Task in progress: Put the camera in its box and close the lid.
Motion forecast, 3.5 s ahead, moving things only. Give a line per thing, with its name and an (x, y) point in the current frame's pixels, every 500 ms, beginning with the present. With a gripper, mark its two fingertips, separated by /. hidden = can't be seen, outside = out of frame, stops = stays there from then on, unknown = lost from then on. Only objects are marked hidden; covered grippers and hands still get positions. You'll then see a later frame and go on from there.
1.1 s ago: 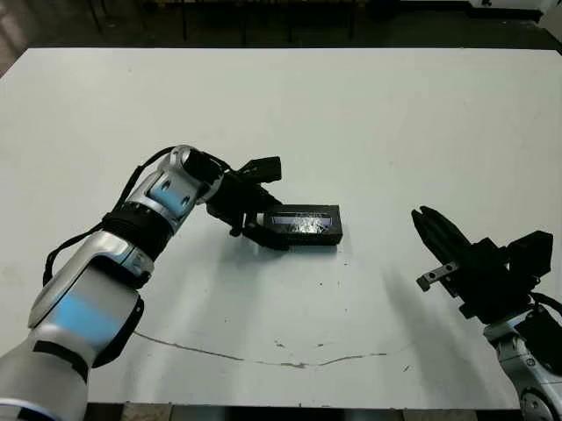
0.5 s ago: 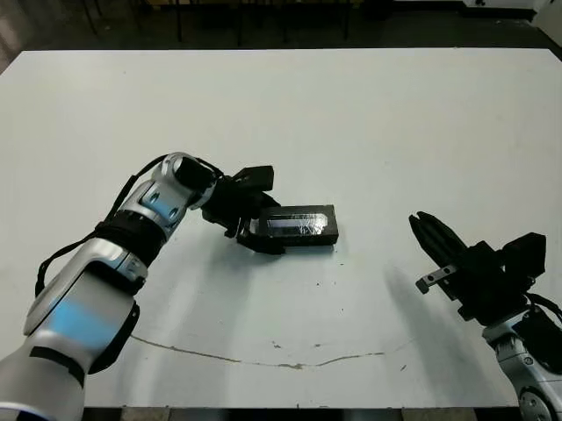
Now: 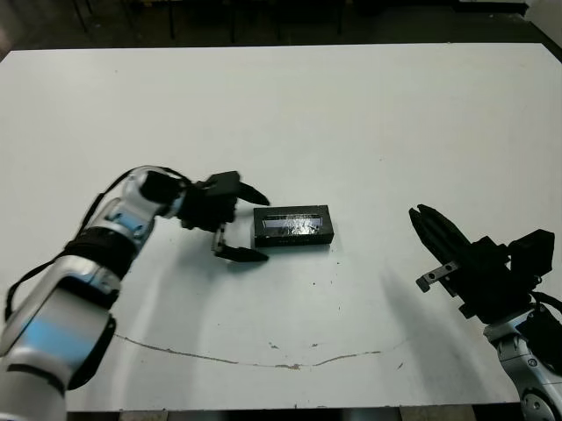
left gripper: (270, 204)/(270, 258) (193, 203)/(201, 256) (163, 146)/(207, 177) (277, 146)/(296, 151) (294, 172)/(305, 174) (299, 187)/(306, 187) (229, 182)/(235, 182) (136, 174)/(141, 174)

